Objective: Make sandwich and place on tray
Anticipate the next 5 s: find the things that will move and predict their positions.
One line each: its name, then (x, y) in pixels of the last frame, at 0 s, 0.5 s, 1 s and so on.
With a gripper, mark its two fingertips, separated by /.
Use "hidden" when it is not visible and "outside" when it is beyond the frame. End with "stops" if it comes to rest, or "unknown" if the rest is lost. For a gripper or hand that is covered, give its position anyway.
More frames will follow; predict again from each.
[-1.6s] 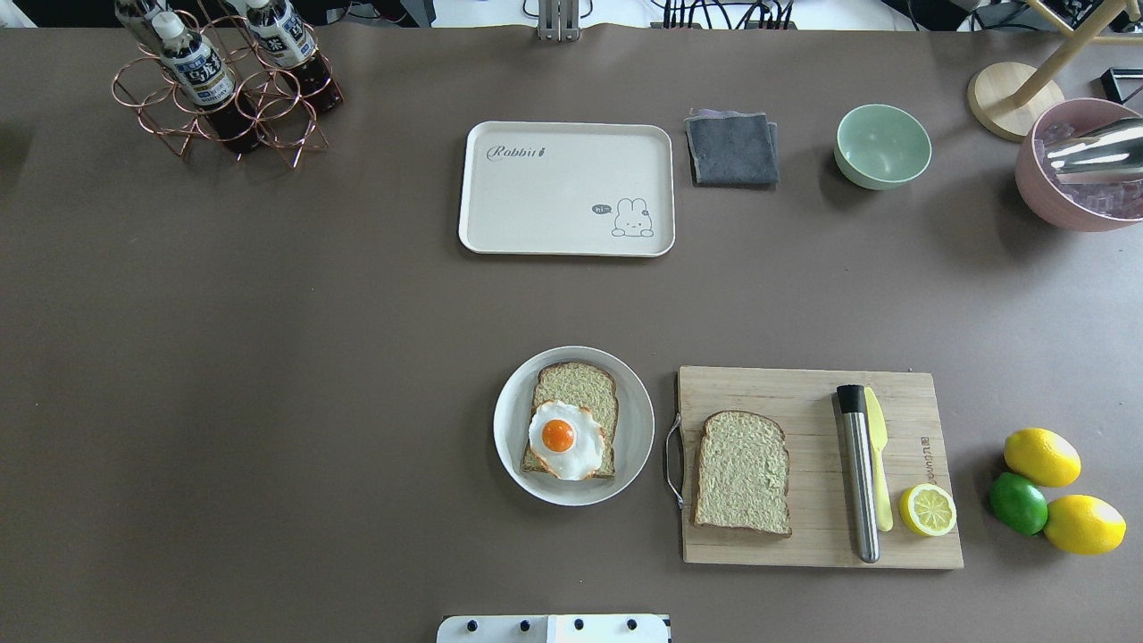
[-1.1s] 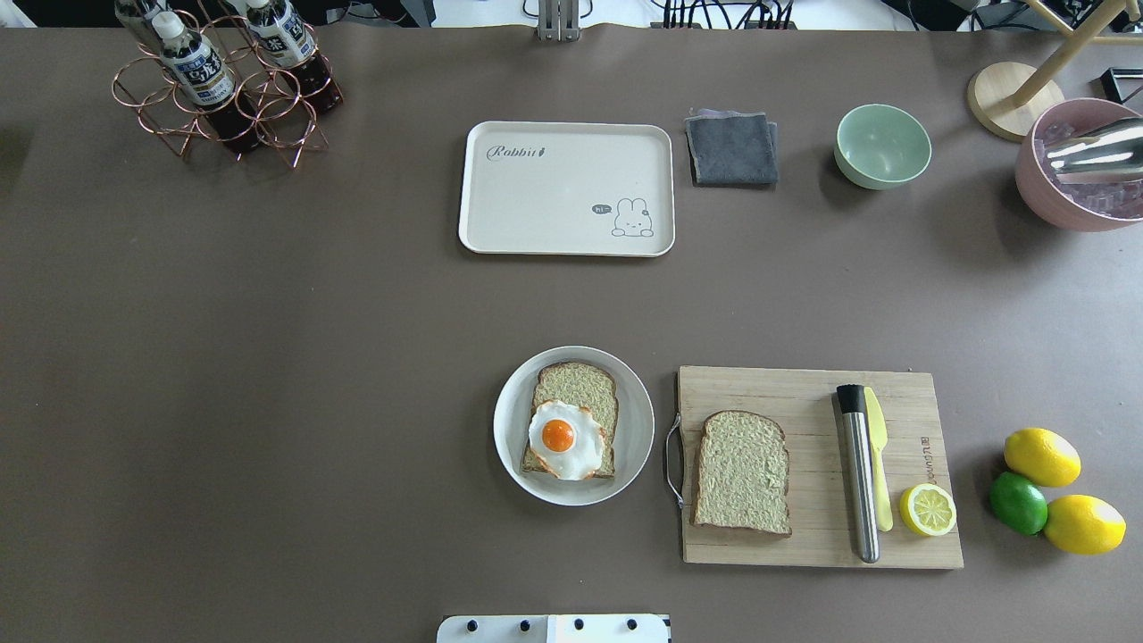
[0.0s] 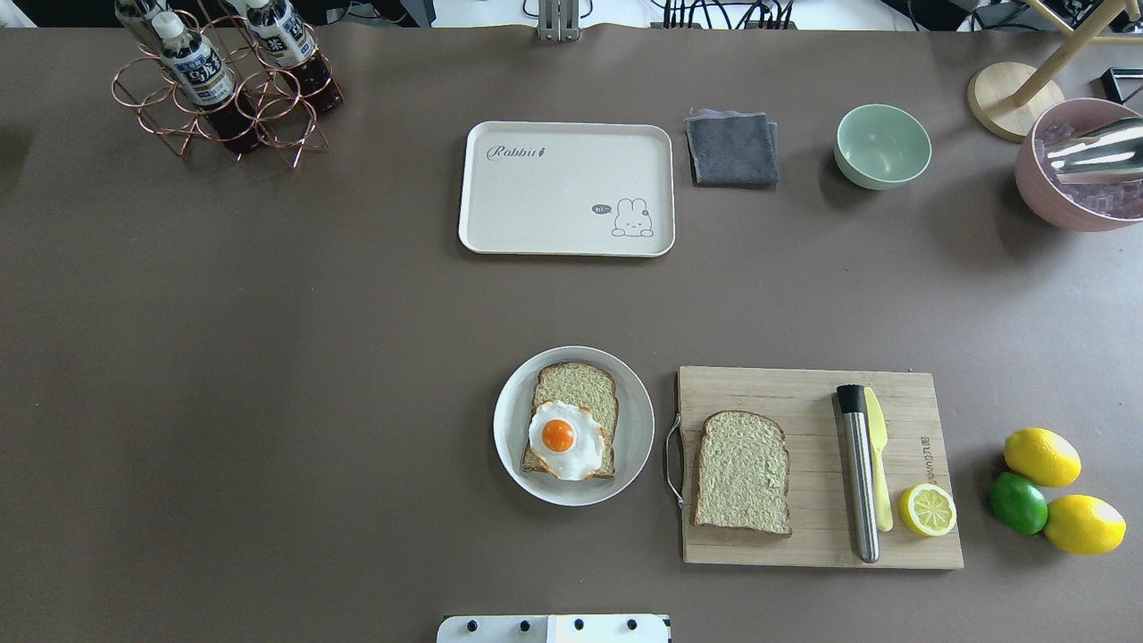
robot's left gripper: outside outside outside outside outside outside outside outside outside outside/(14, 115) outside/(46, 129)
robot's right gripper: outside outside outside outside outside outside outside outside outside (980, 178)/(1051, 186) (858, 212)/(927, 224)

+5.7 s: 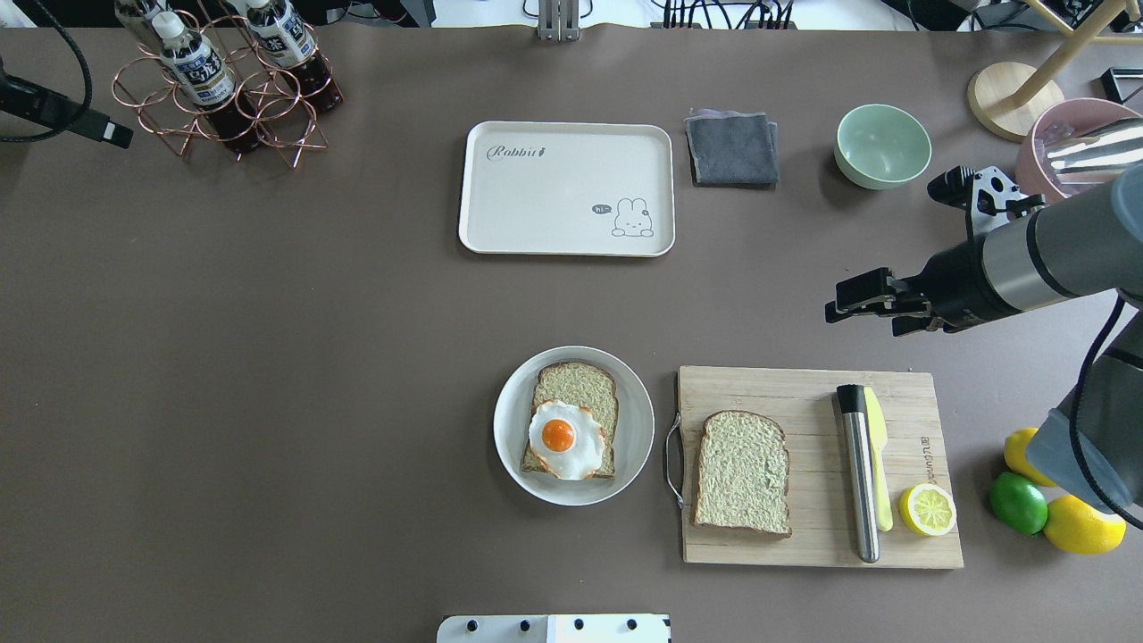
plain bread slice: (743, 473) (743, 473) (743, 473) (743, 473) (743, 473) (743, 473) (743, 473) (744, 473) (740, 466) (716, 441) (665, 412)
robot's left gripper: (64, 118)/(119, 139) (99, 137)/(153, 153) (108, 141)/(162, 156) stops
robot's right gripper: (828, 315)/(890, 326) (786, 371)/(849, 386) (760, 432)/(823, 441) (755, 463)/(807, 467) (753, 476)/(799, 479) (760, 479)/(801, 481) (767, 480)/(795, 481) (768, 480)/(794, 482) (774, 475)/(778, 475) (763, 447)/(766, 448) (702, 416)/(704, 417)

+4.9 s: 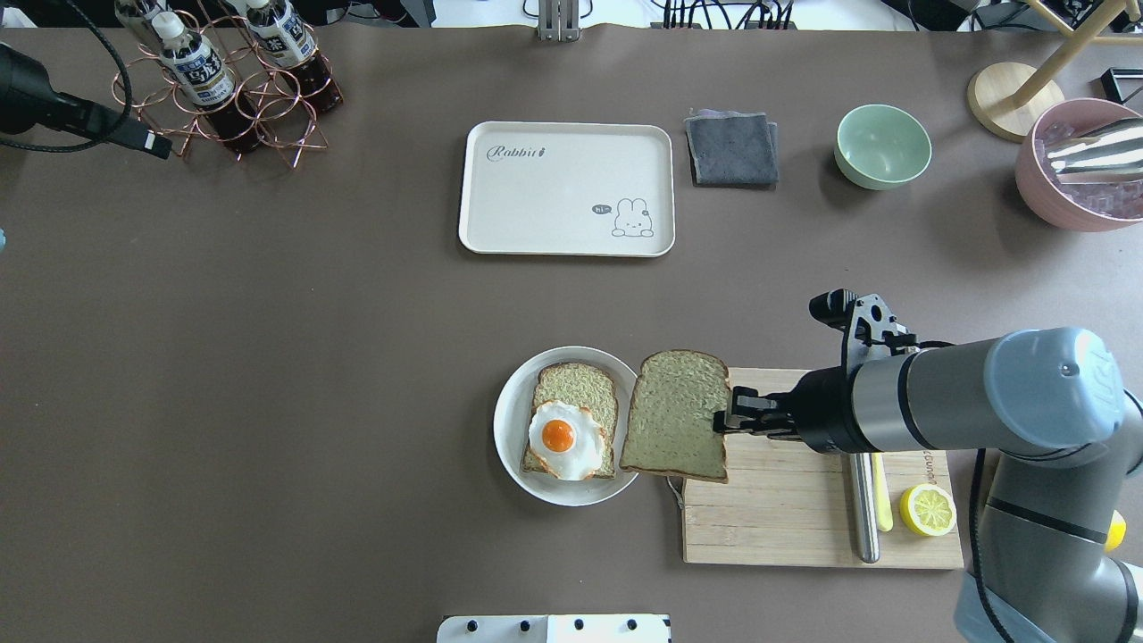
plain bread slice: (677, 416) (613, 401) (576, 415) stops
robot's left gripper: (111, 137)/(164, 152) (111, 138)/(164, 153) (113, 137)/(165, 151) (113, 137)/(166, 151) (115, 136)/(167, 150) (116, 134)/(168, 148) (150, 119)/(204, 128) (282, 165)/(337, 164) (377, 239)/(434, 231) (424, 299)/(483, 293) (443, 363)/(501, 362)
robot's right gripper: (720, 423)/(723, 424) (653, 405)/(655, 406) (613, 422)/(616, 423) (609, 428)/(612, 429) (607, 426)/(610, 427) (593, 408)/(625, 418) (619, 341)/(677, 365) (718, 252)/(779, 275) (860, 228)/(930, 233) (996, 213)/(1071, 209) (1051, 207)/(1125, 207)

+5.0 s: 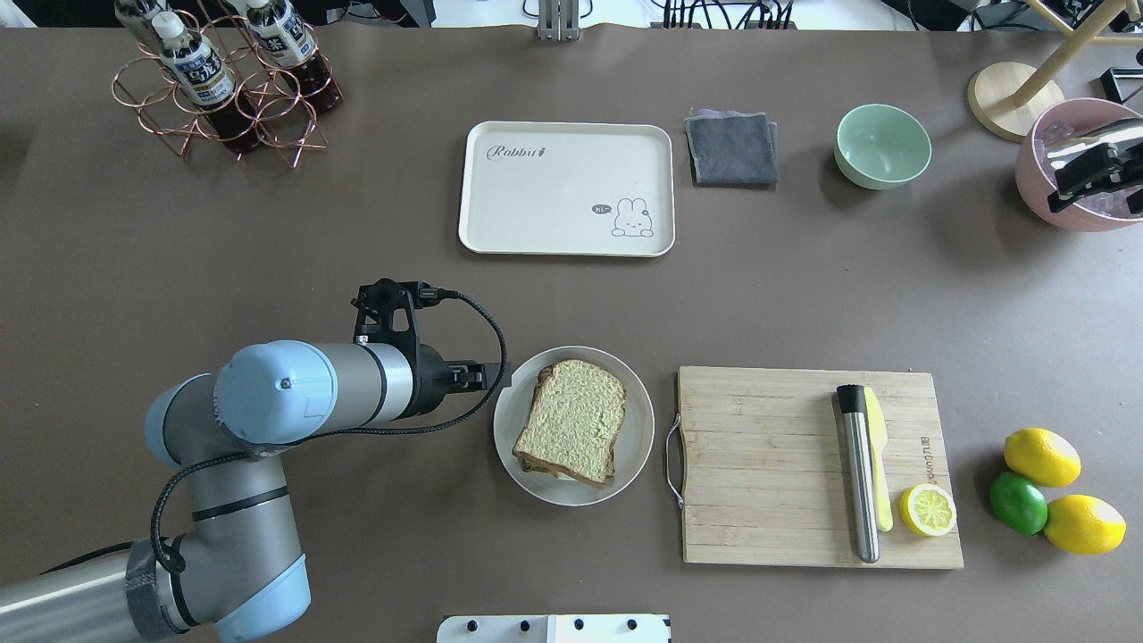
plain bread slice: (571, 422) (571, 422) (571, 422) (571, 422) (574, 422) (583, 423) (596, 399) (610, 361) (607, 287) (602, 227) (593, 182)
round white plate: (573, 425) (573, 425) (573, 425) (573, 425) (576, 425) (583, 425) (597, 403) (611, 367) (607, 298) (600, 237) (590, 192)
plain bread slice: (571, 422) (571, 422) (571, 422) (571, 422) (574, 422) (582, 422) (594, 400) (608, 365) (603, 296) (597, 237) (587, 193)
fried egg: (566, 439) (566, 439) (566, 439) (566, 439) (568, 439) (575, 438) (589, 416) (606, 381) (607, 310) (604, 248) (596, 202)
robot's left gripper: (446, 368)/(503, 368) (469, 408)/(518, 411) (484, 421)/(515, 423) (486, 422)/(512, 424) (492, 421)/(511, 423) (509, 422)/(511, 422) (517, 398)/(519, 398) (530, 378)/(532, 377) (531, 330)/(533, 329) (533, 281)/(534, 280) (529, 223)/(530, 222)
robot's right gripper: (1054, 207)/(1128, 207) (1065, 206)/(1140, 207) (1066, 204)/(1140, 205) (1064, 201)/(1138, 202) (1064, 200)/(1139, 201) (1067, 199)/(1141, 200) stops

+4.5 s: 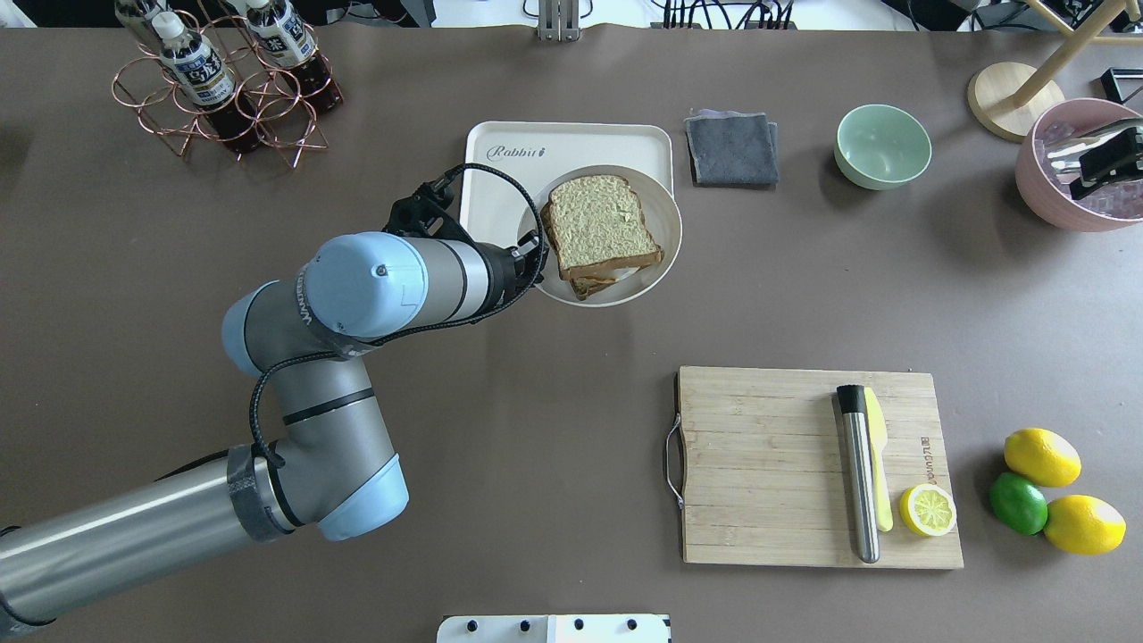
plain bread slice: (602, 225) (593, 181) (584, 158) (575, 165) stops
round white plate: (600, 236) (590, 191) (580, 167) (570, 173) stops
plain bread slice: (597, 236) (586, 192) (577, 168) (568, 174) stops
fried egg: (604, 246) (596, 200) (587, 175) (577, 181) stops
robot's left gripper: (533, 280)/(534, 278) (529, 222)/(530, 220) (523, 202)/(525, 200) (513, 206)/(515, 205) (516, 208)/(518, 205) (500, 213)/(532, 189) (459, 169)/(506, 130) (373, 164)/(426, 129) (238, 136)/(296, 119) (110, 101)/(172, 91) outside/(20, 112)
robot's right gripper: (1076, 194)/outside (1076, 197)/outside (1080, 198)/outside (1081, 200)/outside (1080, 199)/outside (1081, 198)/outside (1088, 196)/outside (1113, 197)/outside (1130, 194)/outside (1141, 194)/outside outside

